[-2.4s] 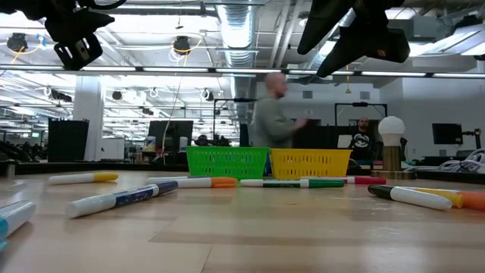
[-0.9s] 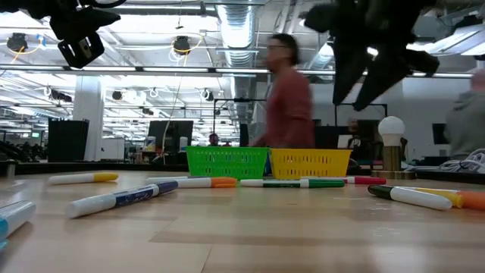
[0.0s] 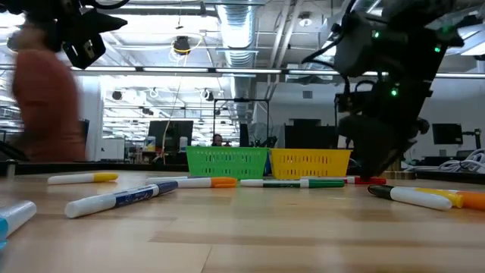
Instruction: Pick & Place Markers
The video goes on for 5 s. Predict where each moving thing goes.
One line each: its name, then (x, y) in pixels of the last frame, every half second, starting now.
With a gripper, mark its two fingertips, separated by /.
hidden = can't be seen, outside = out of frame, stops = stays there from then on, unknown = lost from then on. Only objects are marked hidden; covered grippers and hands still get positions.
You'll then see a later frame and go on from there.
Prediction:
robot's left gripper: (126, 22)/outside (131, 29)/(125, 6) (131, 31)/(125, 8) (131, 31)/(125, 8) (130, 34)/(125, 12) (130, 34)/(125, 12) (130, 35)/(124, 12) (130, 35)/(124, 13) (130, 35)/(124, 13) (129, 35)/(123, 13) (127, 38)/(120, 16)
robot's right gripper: (365, 180)/(376, 176) (364, 192)/(365, 185) (368, 194)/(366, 187) (367, 193)/(365, 186) (364, 191)/(361, 186) (358, 188)/(356, 180) (354, 187)/(352, 177) (353, 188)/(353, 179) (356, 189)/(359, 180) (363, 185)/(372, 177) (360, 189)/(362, 178)

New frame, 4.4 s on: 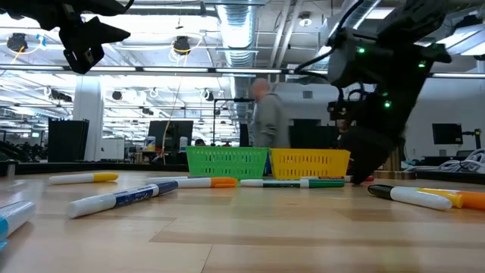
red Expo marker: (337, 180) (337, 180) (336, 180) (336, 180) (336, 180) (337, 180) (338, 181) (339, 182) (326, 166) (313, 149) (300, 133)
robot's left gripper: (129, 35)/(123, 13) (128, 40)/(122, 18) (126, 41)/(121, 20) (129, 43)/(124, 22) (129, 43)/(125, 23) (128, 42)/(123, 21) (127, 40)/(122, 18) stops
robot's right gripper: (359, 186)/(366, 178) (359, 187)/(362, 177) (358, 190)/(358, 180) (361, 193)/(358, 186) (366, 195)/(361, 190) (376, 199)/(370, 195) (374, 199)/(374, 197) (366, 192)/(367, 192) (354, 179)/(355, 178) (336, 156)/(337, 156) (317, 135)/(318, 135)

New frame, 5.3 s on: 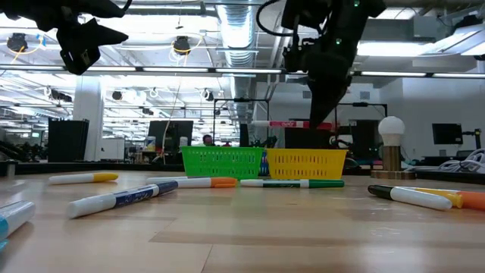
red Expo marker: (292, 124) (314, 140) hidden hidden hidden hidden hidden hidden hidden hidden hidden
green Expo marker: (293, 184) (293, 184) (293, 184) (293, 184) (293, 184) (293, 184) (298, 184) (326, 186) (345, 188) (348, 188) (351, 187)
robot's right gripper: (313, 129)/(313, 129) (321, 134)/(322, 133) (321, 134)/(322, 133) (298, 122)/(299, 124) (279, 146)/(279, 147) (291, 199)/(291, 198) (272, 144)/(272, 144) (285, 183)/(284, 182) (293, 178)/(292, 177) (306, 156)/(304, 158) (326, 213)/(320, 208)

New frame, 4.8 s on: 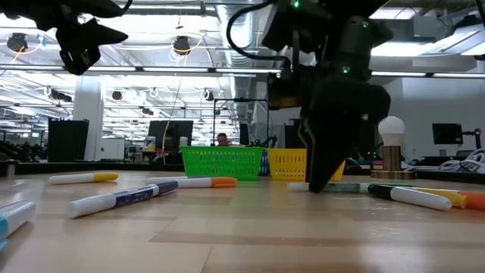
green Expo marker: (350, 187) (353, 187) (355, 187) (339, 165) (323, 142) (307, 119) hidden hidden hidden hidden hidden
robot's left gripper: (127, 37)/(122, 15) (127, 37)/(121, 15) (127, 37)/(121, 15) (127, 37)/(122, 15) (127, 37)/(122, 15) (128, 38)/(123, 16) (128, 38)/(123, 16) (128, 38)/(123, 16) (115, 30)/(106, 4) (94, 40)/(85, 12) (140, 32)/(141, 11)
robot's right gripper: (317, 195)/(313, 193) (317, 202)/(316, 199) (311, 192)/(311, 191) (288, 149)/(288, 148) (271, 116)/(271, 115) (279, 123)/(279, 123) (279, 123)/(279, 123) (281, 123)/(282, 124) (319, 113)/(321, 113) (357, 74)/(362, 74) (372, 74)/(377, 74)

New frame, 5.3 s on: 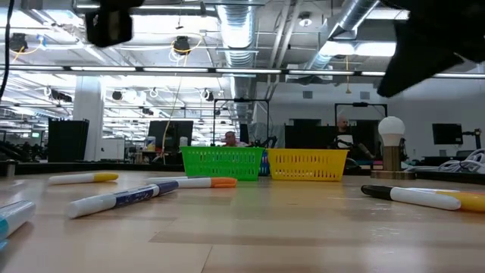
blue Expo marker: (121, 199) (121, 199) (121, 199) (121, 199) (121, 199) (121, 199) (124, 199) (129, 199) (149, 144) (174, 75) (199, 6)
turquoise-capped marker: (9, 221) (9, 221) (9, 221) (9, 221) (9, 221) (9, 221) (9, 221) (9, 221) (19, 223) (31, 227) (44, 230)
robot's left gripper: outside outside (193, 68)/(205, 52) (176, 151)/(190, 142) (169, 161)/(183, 153) (162, 168)/(176, 162) (167, 202)/(183, 196) (159, 210)/(175, 204) (169, 207)/(173, 206) (190, 179)/(194, 177) (243, 16)/(247, 10)
robot's right gripper: (380, 95)/(383, 96) (400, 144)/(400, 144) (408, 145)/(408, 145) (423, 149)/(423, 148) (413, 148)/(413, 147) (412, 148)/(412, 147) (412, 148)/(412, 147) (414, 148)/(414, 148) (414, 149)/(414, 148) (413, 144)/(413, 144) (371, 123)/(371, 123)

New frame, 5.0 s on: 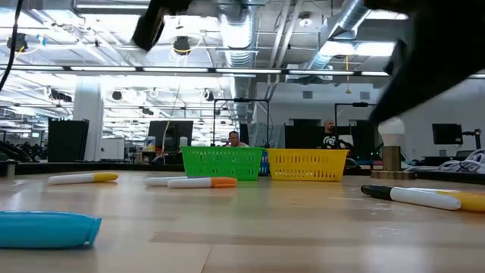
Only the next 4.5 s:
blue Expo marker: (199, 6) hidden hidden hidden hidden hidden hidden hidden (217, 20) (244, 85)
robot's left gripper: (243, 16)/(247, 10) outside outside outside outside outside outside outside outside outside
robot's right gripper: (371, 123)/(371, 123) (255, 18)/(256, 20) outside outside outside outside outside outside outside (234, 55)/(236, 57)

